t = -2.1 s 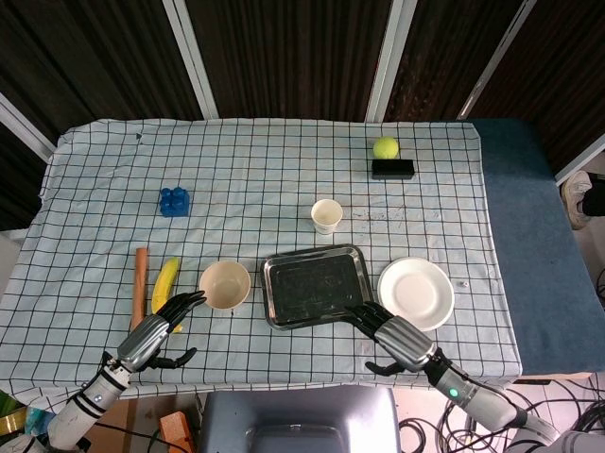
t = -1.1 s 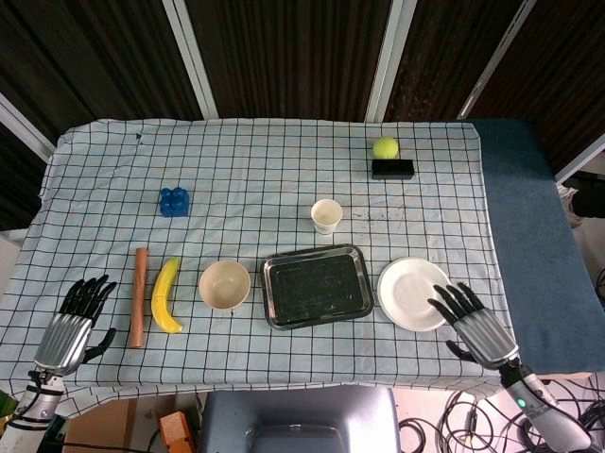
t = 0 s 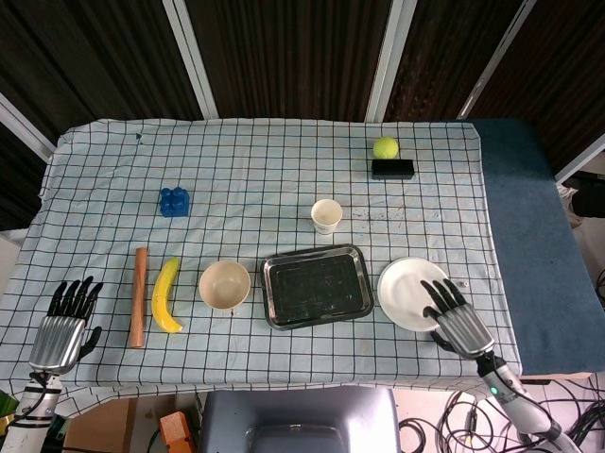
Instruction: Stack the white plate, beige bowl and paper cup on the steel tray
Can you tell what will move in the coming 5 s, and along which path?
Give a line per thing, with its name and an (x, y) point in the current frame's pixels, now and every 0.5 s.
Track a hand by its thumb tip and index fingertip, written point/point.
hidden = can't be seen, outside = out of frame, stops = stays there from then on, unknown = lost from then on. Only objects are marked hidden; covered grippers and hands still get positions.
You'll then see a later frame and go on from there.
white plate: (416, 294) (414, 293) (418, 294) (415, 278) (352, 274) (314, 285) (317, 287) (319, 287) (318, 287) (317, 287) (318, 293)
left robot hand: (99, 327)/(102, 283) (99, 328)/(102, 283) (96, 328)/(99, 284) (94, 328)/(96, 283) (90, 326)/(91, 281) (85, 326)/(84, 281) (87, 325)/(86, 280) (88, 325)/(88, 280) (90, 326)/(90, 281) (93, 327)/(93, 281) (95, 327)/(95, 282)
right robot hand: (432, 332)/(425, 313) (424, 327)/(422, 314) (428, 327)/(428, 317) (423, 317)/(424, 305) (365, 310)/(361, 297) (325, 313)/(315, 298) (323, 311)/(307, 286) (321, 309)/(299, 277) (320, 307)/(297, 276) (320, 305)/(299, 275) (327, 304)/(309, 276)

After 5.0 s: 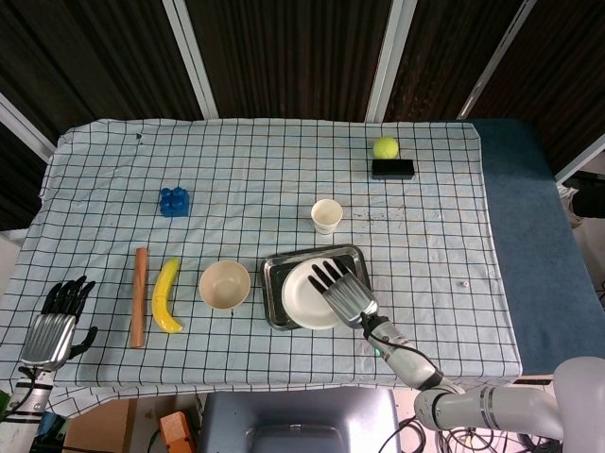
white plate: (319, 293) (307, 287) stops
beige bowl: (225, 285) (225, 285) (225, 285) (225, 285) (225, 285) (225, 285) (238, 282) (247, 275) (285, 258) (311, 278) (313, 280)
left robot hand: (95, 327)/(95, 282) (97, 327)/(97, 282) (98, 329)/(98, 283) (102, 331)/(103, 286) (96, 333)/(96, 288) (81, 334)/(78, 289) (77, 333)/(72, 287) (77, 333)/(72, 287) (87, 332)/(83, 287) stops
right robot hand: (327, 304)/(309, 277) (324, 299)/(301, 266) (329, 300)/(307, 266) (327, 307)/(300, 267) (298, 312)/(273, 277) (255, 309)/(242, 291) (247, 304)/(239, 292) (258, 297)/(249, 284) (296, 284)/(289, 271) (318, 300)/(311, 289) (324, 295)/(315, 279)

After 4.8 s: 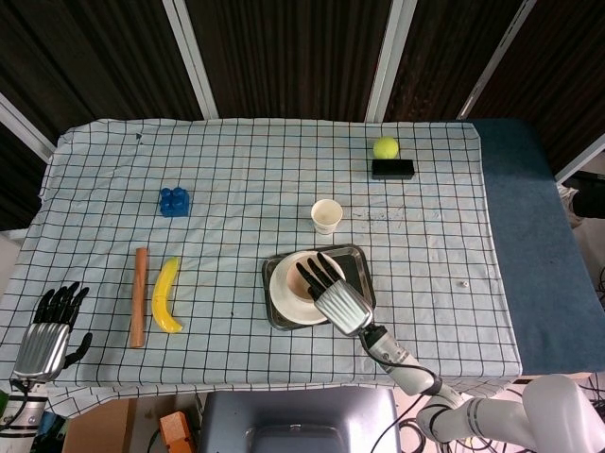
white paper cup: (326, 216) (326, 216) (326, 216) (326, 216) (328, 224) (330, 224) (319, 233) (306, 256) (307, 280) (314, 280) (314, 280)
left robot hand: (90, 334)/(88, 289) (89, 333)/(87, 288) (90, 331)/(88, 286) (85, 330)/(82, 283) (81, 330)/(78, 285) (80, 330)/(76, 285) (83, 331)/(79, 285) (86, 333)/(82, 287) (85, 335)/(81, 289) (83, 336)/(79, 290) (79, 340)/(75, 293)
right robot hand: (317, 302)/(309, 291) (340, 281)/(328, 256) (349, 245)/(341, 218) (331, 234)/(324, 215) (333, 233)/(329, 218) (333, 231)/(329, 215) (326, 242)/(320, 226) (318, 268)/(309, 253) (316, 290)/(306, 275) (334, 296)/(314, 267) (379, 308)/(356, 268)

